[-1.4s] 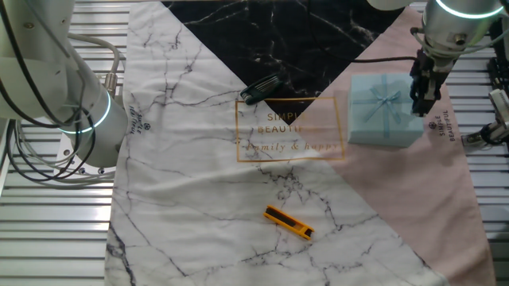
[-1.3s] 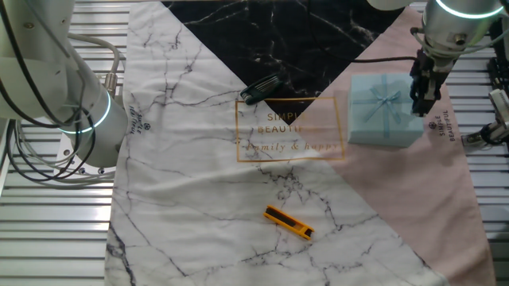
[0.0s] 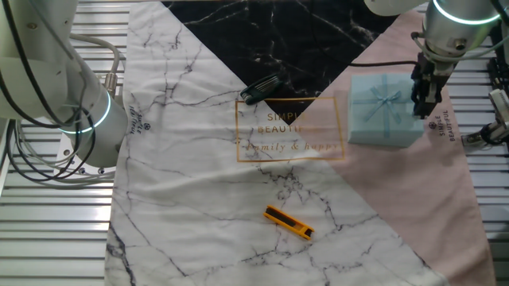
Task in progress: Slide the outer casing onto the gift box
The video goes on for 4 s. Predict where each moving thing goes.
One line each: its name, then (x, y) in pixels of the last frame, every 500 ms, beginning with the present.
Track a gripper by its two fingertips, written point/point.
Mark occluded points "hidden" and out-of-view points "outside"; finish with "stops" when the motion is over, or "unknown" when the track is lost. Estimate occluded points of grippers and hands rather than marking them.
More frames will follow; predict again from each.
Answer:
gripper: (415, 92)/(416, 114) (416, 92)/(416, 115) (416, 93)/(417, 115) (417, 97)/(418, 118) (417, 101)/(418, 123) (417, 99)/(418, 120) (413, 90)/(414, 112) (394, 92)/(395, 108) (349, 89)/(349, 97)

